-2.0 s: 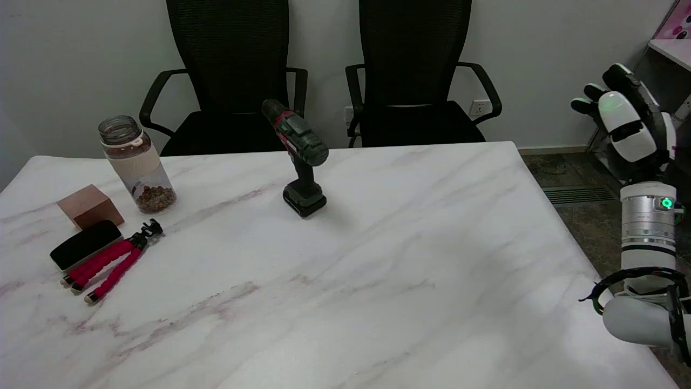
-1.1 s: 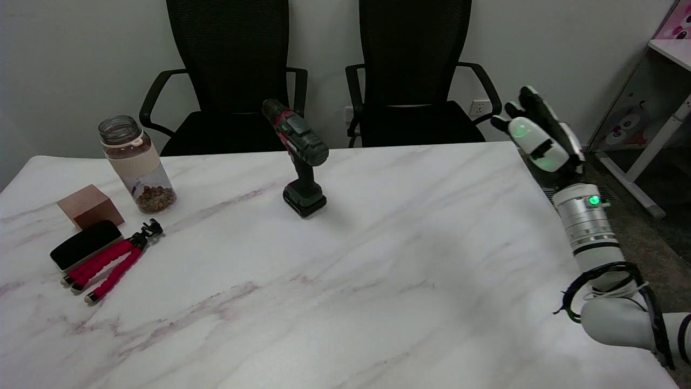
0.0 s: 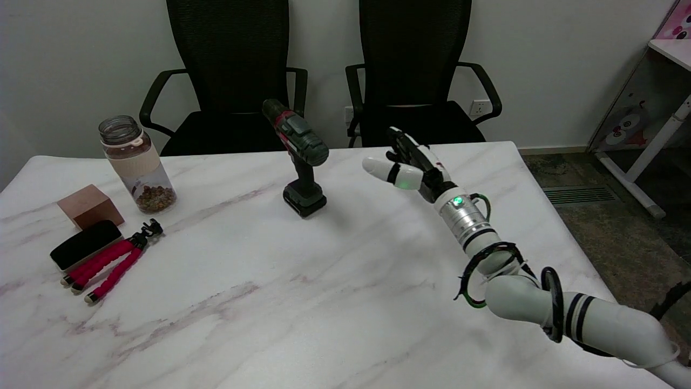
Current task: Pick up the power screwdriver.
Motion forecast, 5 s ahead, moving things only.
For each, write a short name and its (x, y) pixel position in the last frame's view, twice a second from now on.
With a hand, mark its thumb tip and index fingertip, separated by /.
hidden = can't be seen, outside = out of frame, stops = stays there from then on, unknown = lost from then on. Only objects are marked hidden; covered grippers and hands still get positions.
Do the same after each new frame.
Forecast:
white and black five-fingered robot hand: (365, 163)/(391, 130) (334, 177)/(365, 134) (311, 201)/(344, 142) (300, 204)/(337, 146) (290, 203)/(330, 150) (283, 195)/(324, 149) (278, 188)/(317, 148) (279, 184)/(313, 149) (286, 178)/(309, 149) (291, 171)/(306, 146) (293, 166)/(305, 143)

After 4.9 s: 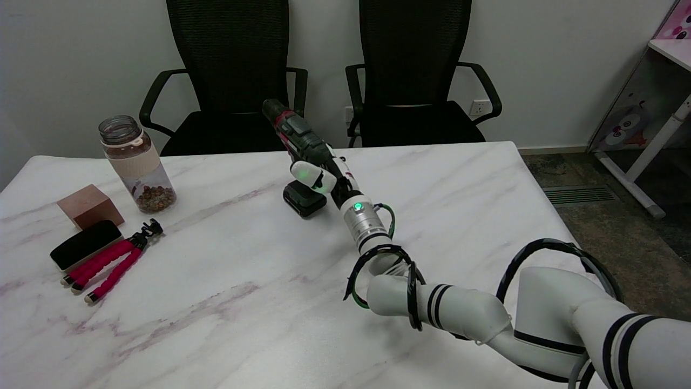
white and black five-fingered robot hand: (294, 166)/(306, 144) (290, 165)/(303, 143) (284, 165)/(298, 143) (276, 163)/(294, 143) (267, 162)/(292, 143) (262, 161)/(290, 144) (264, 163)/(287, 146) (266, 163)/(286, 149) (268, 164)/(285, 151) (262, 160)/(280, 147) (260, 142)/(279, 130)

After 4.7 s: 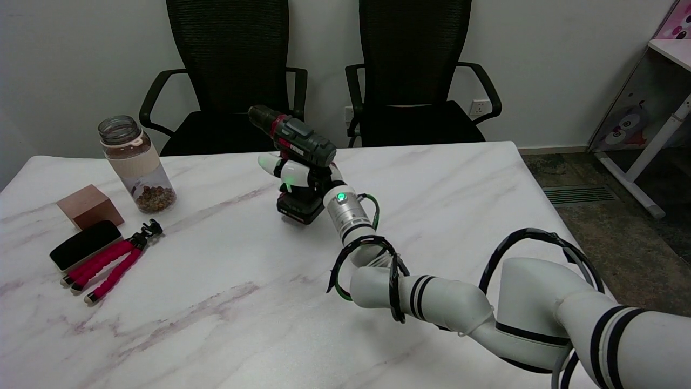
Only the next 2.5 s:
dark green and red power screwdriver: (296, 163) (297, 138) (299, 113) (305, 93) (318, 79) (331, 64)
white and black five-fingered robot hand: (259, 159)/(279, 146) (261, 131)/(279, 120) (262, 104)/(279, 94) (268, 81)/(284, 72) (280, 65)/(297, 56) (292, 50)/(309, 41)

